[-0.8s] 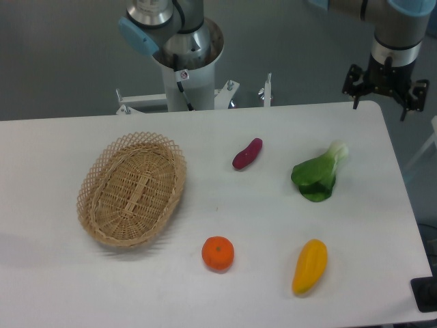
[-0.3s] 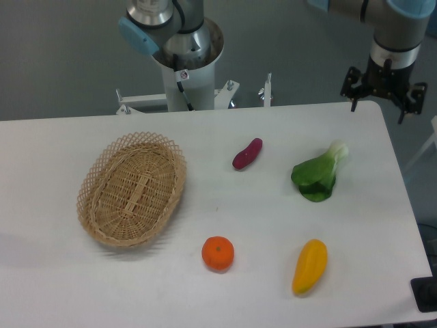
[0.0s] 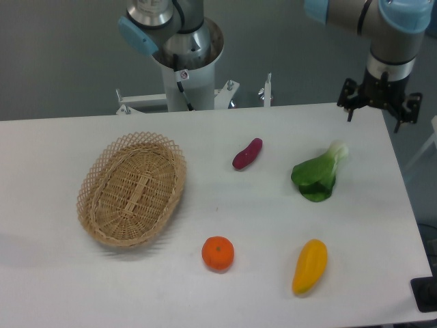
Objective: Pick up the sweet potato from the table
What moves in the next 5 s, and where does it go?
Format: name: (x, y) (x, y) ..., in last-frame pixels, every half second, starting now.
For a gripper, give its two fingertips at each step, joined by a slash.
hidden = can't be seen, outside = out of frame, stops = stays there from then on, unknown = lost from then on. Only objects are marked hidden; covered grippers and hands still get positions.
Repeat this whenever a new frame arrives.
purple sweet potato: (247, 154) (247, 154) (247, 154) (247, 154) (247, 154) (247, 154) (245, 153) (251, 154) (280, 159) (314, 162) (353, 161)
gripper: (395, 129)/(353, 119) (373, 141)/(332, 135) (308, 142)/(272, 133) (277, 162)/(247, 146) (267, 160)/(240, 142) (255, 158)/(230, 139) (251, 162)/(229, 143) (245, 157)/(241, 153) (259, 162)/(255, 159) (332, 160)/(326, 158) (360, 167)/(353, 166)

